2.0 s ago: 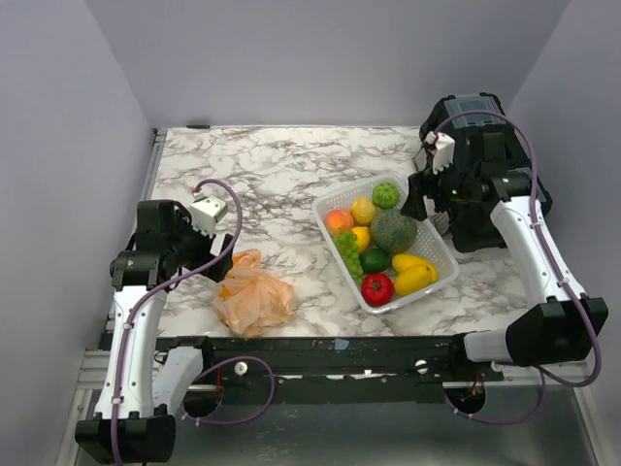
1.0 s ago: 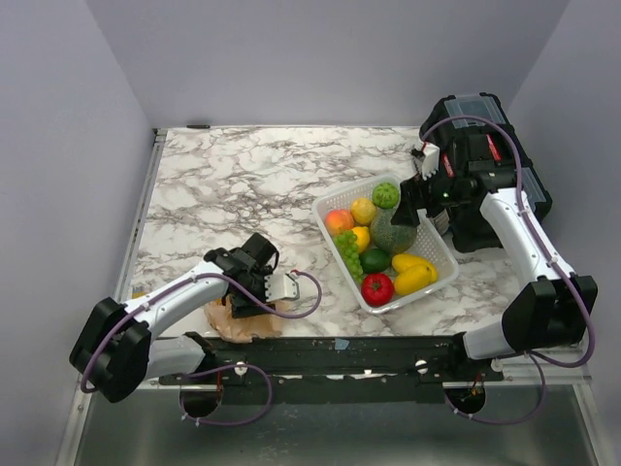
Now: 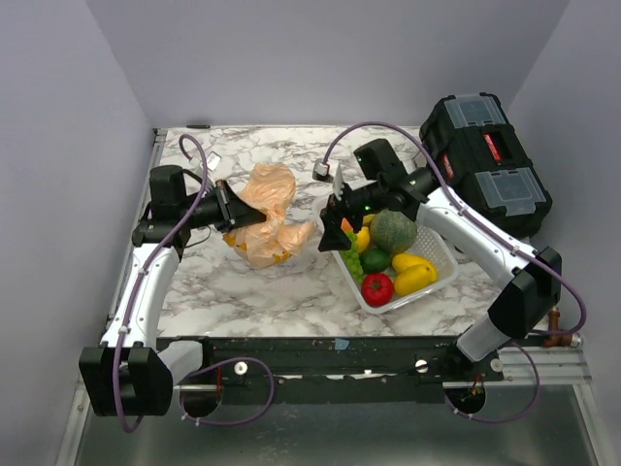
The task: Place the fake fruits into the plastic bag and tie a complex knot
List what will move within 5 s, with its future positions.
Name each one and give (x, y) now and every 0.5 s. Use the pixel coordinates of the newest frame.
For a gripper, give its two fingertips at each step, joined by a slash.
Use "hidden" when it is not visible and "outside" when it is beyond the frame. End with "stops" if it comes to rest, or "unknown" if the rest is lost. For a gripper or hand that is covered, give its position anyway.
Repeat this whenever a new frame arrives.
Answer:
orange plastic bag with banana print: (268, 219) (261, 216) (248, 214) (288, 229) (295, 228) (297, 235) (295, 249) (286, 264) (285, 266) (292, 263) (290, 262)
robot's left gripper: (265, 215)/(266, 215) (267, 214)/(267, 214) (207, 195)/(208, 193) (174, 195)/(197, 188) (231, 198)/(246, 238) (256, 210)/(261, 242) (225, 221)/(226, 221) (245, 231)/(246, 231) (252, 230)/(253, 231) (233, 208)/(257, 234) (213, 202)/(232, 208)
robot's right gripper: (319, 247)/(327, 220) (296, 265)/(293, 228) (321, 246)/(321, 245) (319, 219)/(319, 218) (325, 229)/(325, 229) (327, 239)/(327, 238) (343, 222)/(343, 221) (324, 226)/(327, 180) (269, 259)/(272, 219) (289, 244)/(289, 243) (307, 263)/(307, 262)

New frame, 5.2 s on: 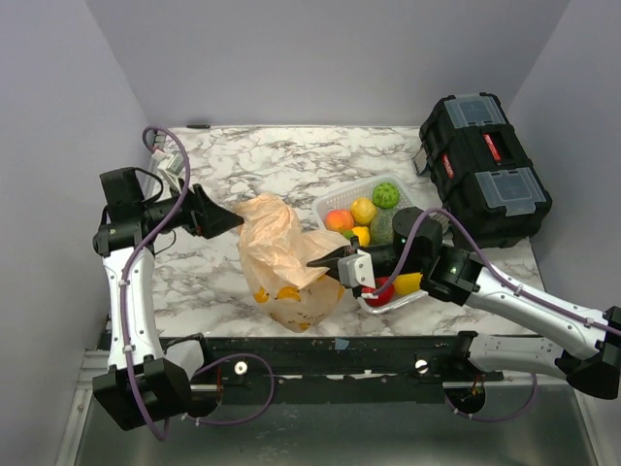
orange plastic bag with banana print: (287, 262) (288, 260) (286, 245) (285, 236) (285, 255) (289, 272) (281, 275) (264, 261) (268, 225) (278, 225) (276, 233)
robot's left gripper: (227, 210)/(243, 217) (240, 217)/(241, 218) (187, 221)/(187, 221) (172, 215)/(200, 218) (243, 209)/(258, 250) (281, 240)/(281, 242) (265, 242)/(265, 242) (238, 187)/(239, 188) (187, 159)/(224, 186) (234, 235)/(251, 249) (252, 229)/(269, 255)
robot's right gripper: (307, 267)/(307, 266) (314, 267)/(313, 266) (334, 233)/(334, 232) (328, 229)/(329, 228) (305, 241)/(305, 240) (311, 249)/(311, 240) (326, 281)/(326, 250) (318, 254)/(318, 253) (318, 199)/(318, 199) stops

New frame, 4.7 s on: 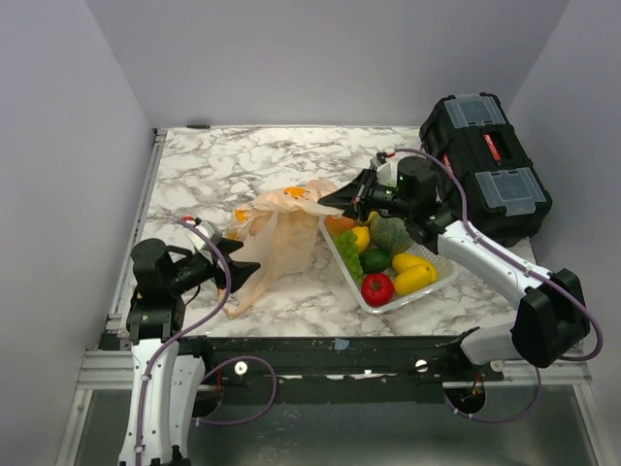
orange plastic bag with banana print: (278, 234) (276, 233) (276, 234) (282, 225) (291, 208) (288, 206) (281, 213) (272, 222) (262, 232) (252, 233) (242, 228)
robot's left gripper: (244, 243)/(260, 262) (243, 214)/(262, 237) (241, 204)/(259, 224) (244, 242)/(244, 242) (229, 283)/(229, 283) (236, 261)/(251, 302) (245, 213)/(269, 251) (281, 186)/(303, 227) (289, 187)/(297, 202) (239, 170)/(239, 170) (220, 172)/(220, 172)
robot's right gripper: (319, 201)/(320, 202) (320, 204)/(320, 204) (321, 212)/(321, 213) (341, 185)/(341, 186) (347, 152)/(347, 152) (340, 148)/(340, 148) (319, 161)/(319, 161) (304, 174)/(304, 175) (304, 175)/(304, 177) (331, 145)/(339, 164) (330, 202)/(342, 195)

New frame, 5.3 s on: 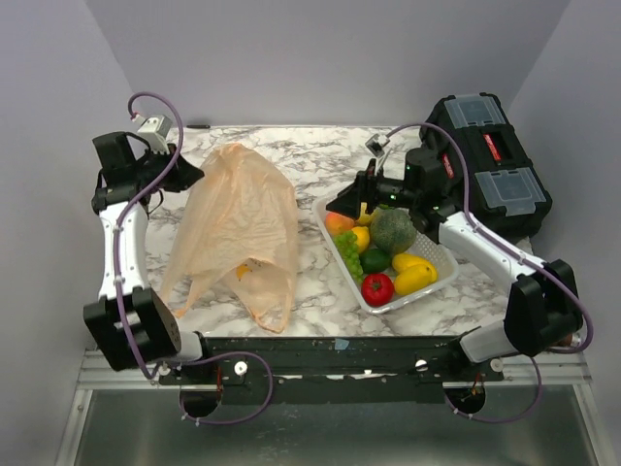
orange plastic bag with banana print: (237, 232) (219, 226) (216, 227) (216, 227) (216, 228) (225, 231) (233, 234) (233, 226) (230, 240) (226, 246) (233, 238)
robot's left gripper: (201, 171)/(202, 171) (170, 179)/(196, 180) (172, 231)/(202, 237) (174, 241)/(204, 246) (171, 249)/(202, 262) (172, 243)/(203, 255) (205, 224)/(233, 243) (154, 238)/(168, 245) (185, 247)/(186, 247) (182, 250)/(182, 250) (187, 244)/(188, 244)
robot's right gripper: (326, 206)/(336, 196) (304, 243)/(320, 227) (256, 263)/(276, 250) (228, 254)/(255, 249) (256, 252)/(256, 252) (261, 248)/(262, 248) (259, 256)/(259, 255) (293, 244)/(293, 244) (284, 234)/(296, 216) (271, 220)/(288, 189) (300, 217)/(318, 188)

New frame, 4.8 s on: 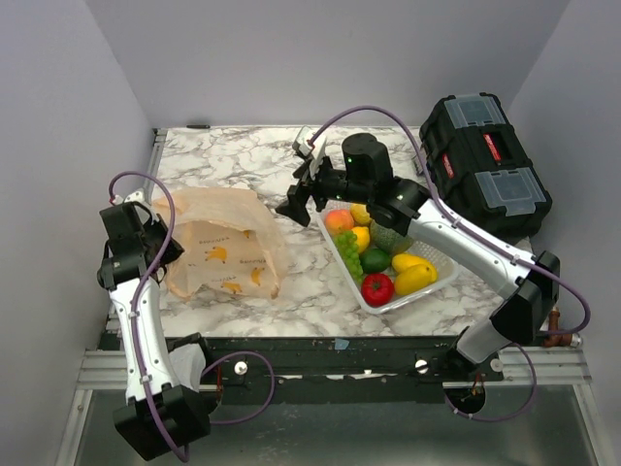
orange plastic bag with banana print: (223, 242) (247, 233) (247, 237) (249, 237) (250, 238) (250, 238) (254, 239) (261, 242) stops
green grape bunch: (348, 252) (348, 252) (348, 252) (347, 255) (347, 260) (359, 249) (311, 257) (277, 252) (276, 260) (274, 254) (274, 253)
robot's left gripper: (180, 245)/(180, 245) (200, 243)/(201, 243) (205, 245)/(205, 245) (206, 245)/(206, 245) (207, 247)/(207, 247) (208, 247)/(208, 247) (211, 247)/(212, 246) (220, 244)/(220, 244) stops
robot's right gripper: (276, 210)/(293, 177) (355, 222)/(377, 197) (355, 245)/(369, 227) (342, 245)/(356, 231) (344, 242)/(345, 242) (358, 226)/(358, 226) (320, 231)/(320, 229) (263, 235)/(263, 234) (262, 249)/(262, 241) (247, 266)/(244, 238) (306, 227)/(311, 201)

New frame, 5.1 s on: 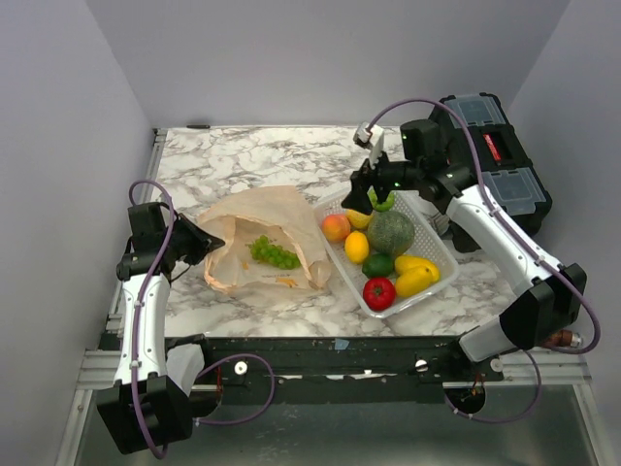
yellow mango: (413, 282) (413, 282) (413, 282) (413, 281) (391, 242) hidden hidden hidden (274, 234) stops
robot's right gripper: (340, 205)/(353, 182) (369, 217)/(386, 198) (403, 256)/(414, 230) (415, 286)/(422, 267) (408, 253)/(413, 239) (299, 248)/(301, 228) (275, 249)/(280, 233) (257, 259)/(266, 223) (290, 296)/(284, 255) (375, 252)/(394, 236) (378, 258)/(404, 251)

